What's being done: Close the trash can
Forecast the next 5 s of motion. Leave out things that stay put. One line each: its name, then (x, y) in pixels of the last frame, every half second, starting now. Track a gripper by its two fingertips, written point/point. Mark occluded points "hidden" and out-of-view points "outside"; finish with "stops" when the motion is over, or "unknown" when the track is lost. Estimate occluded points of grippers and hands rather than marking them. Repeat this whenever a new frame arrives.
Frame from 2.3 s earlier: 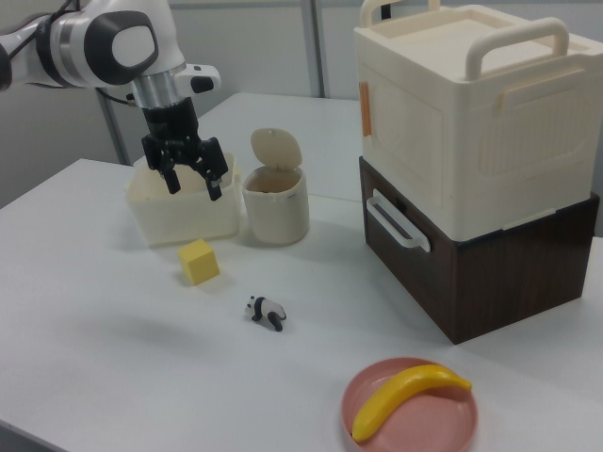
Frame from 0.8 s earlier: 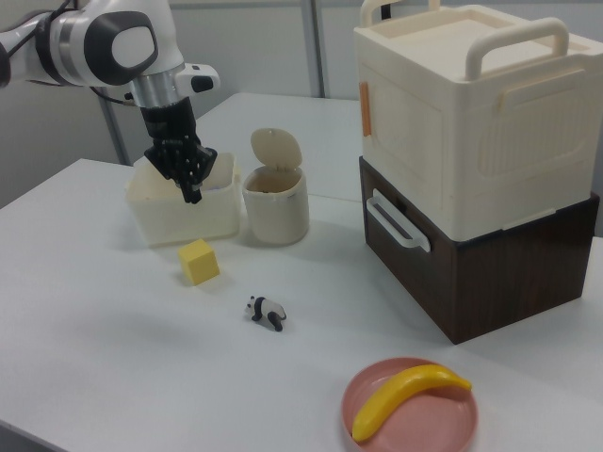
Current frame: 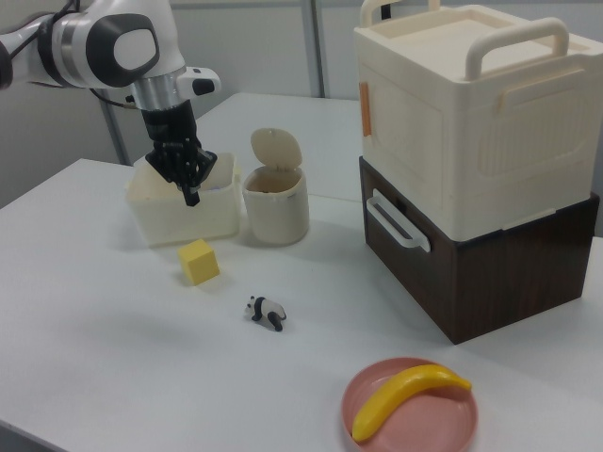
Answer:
gripper: (197, 204)/(196, 204) (218, 185)/(218, 184) (249, 136)/(248, 136) (263, 109)/(263, 109) (270, 111)/(269, 111) (274, 119)/(274, 119) (273, 127)/(273, 127) (278, 121)/(278, 121) (281, 141)/(281, 141) (282, 113)/(282, 113) (282, 126)/(281, 126)

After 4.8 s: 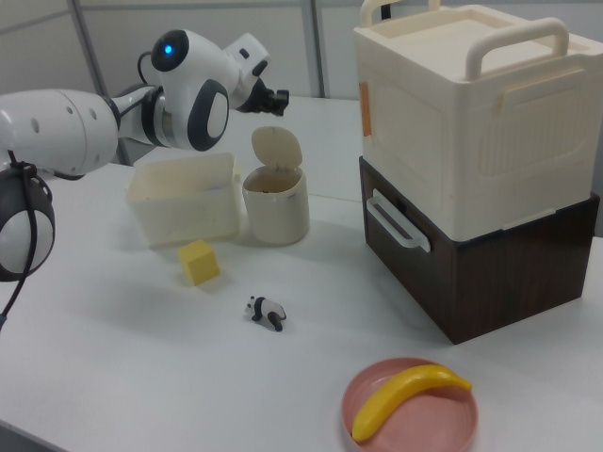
small white trash can: (276, 191) (278, 191) (280, 190) (281, 191) (281, 191) (281, 194) (282, 202) stops
gripper: (282, 113)/(282, 113) (282, 130)/(282, 130) (288, 99)/(288, 99) (273, 114)/(273, 114) (274, 119)/(273, 119) (273, 138)/(273, 138) (287, 166)/(287, 166) (287, 185)/(286, 185) (284, 183)/(284, 183) (262, 164)/(262, 164) (224, 172)/(224, 172)

